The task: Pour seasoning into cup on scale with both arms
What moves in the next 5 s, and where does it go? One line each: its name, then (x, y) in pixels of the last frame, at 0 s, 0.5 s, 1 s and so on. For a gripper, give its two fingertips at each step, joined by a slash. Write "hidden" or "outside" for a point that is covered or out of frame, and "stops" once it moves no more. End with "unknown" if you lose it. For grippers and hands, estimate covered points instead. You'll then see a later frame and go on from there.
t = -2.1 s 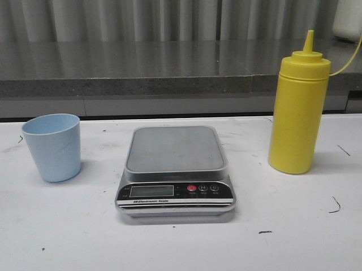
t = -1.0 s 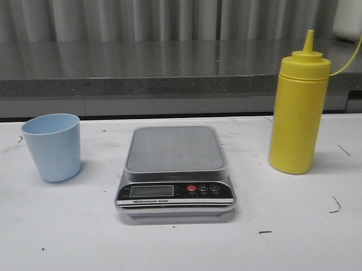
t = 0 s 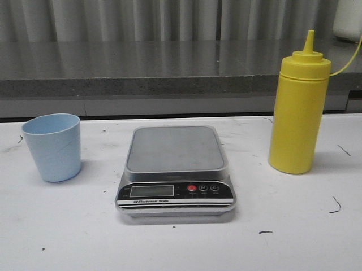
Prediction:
light blue plastic cup: (54, 147) (54, 147) (54, 147) (54, 147) (54, 147) (54, 146) (54, 139) (87, 87) (163, 77) (171, 109) (169, 117)
robot's left gripper: outside outside outside outside outside/(26, 118) (21, 137)/(44, 140) (32, 136)/(33, 136) (64, 45)/(66, 45) (146, 61)/(147, 61) (154, 96)/(156, 97) (148, 99)/(170, 102)

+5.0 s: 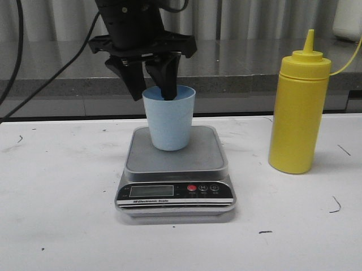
yellow squeeze bottle: (299, 111) (299, 111) (299, 111) (299, 111) (299, 111) (299, 111) (299, 111) (299, 111) (298, 97) (298, 79) (290, 47)
robot's left gripper: (148, 99)/(170, 102) outside outside stops
robot's right gripper: outside outside outside outside outside outside (331, 131)/outside (293, 133)/(334, 128) (264, 127)/(300, 122) (264, 126)/(294, 122) (263, 70)/(292, 57)

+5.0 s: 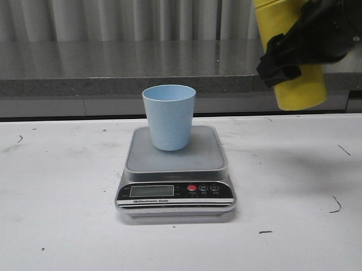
yellow squeeze bottle: (290, 47) (286, 41) (270, 62) (270, 61) (264, 59) (268, 55) (307, 39) (320, 74) (316, 93) (313, 99) (309, 106)
robot's right gripper: (263, 69)/(291, 56) (277, 69)/(289, 43) (280, 82)/(271, 52) (283, 75)/(268, 47) (284, 62)/(267, 35) (257, 81)/(259, 51) (292, 61)/(319, 40) (302, 102)/(332, 97) (278, 113)/(303, 109) (274, 119)/(300, 112) (277, 129)/(307, 122)

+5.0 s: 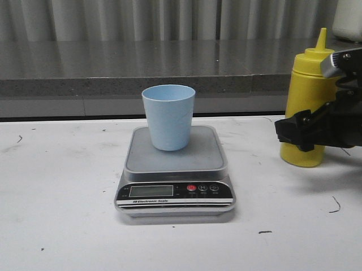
robot's right gripper: (277, 128)/(306, 121) (304, 148)/(340, 144) outside outside stops

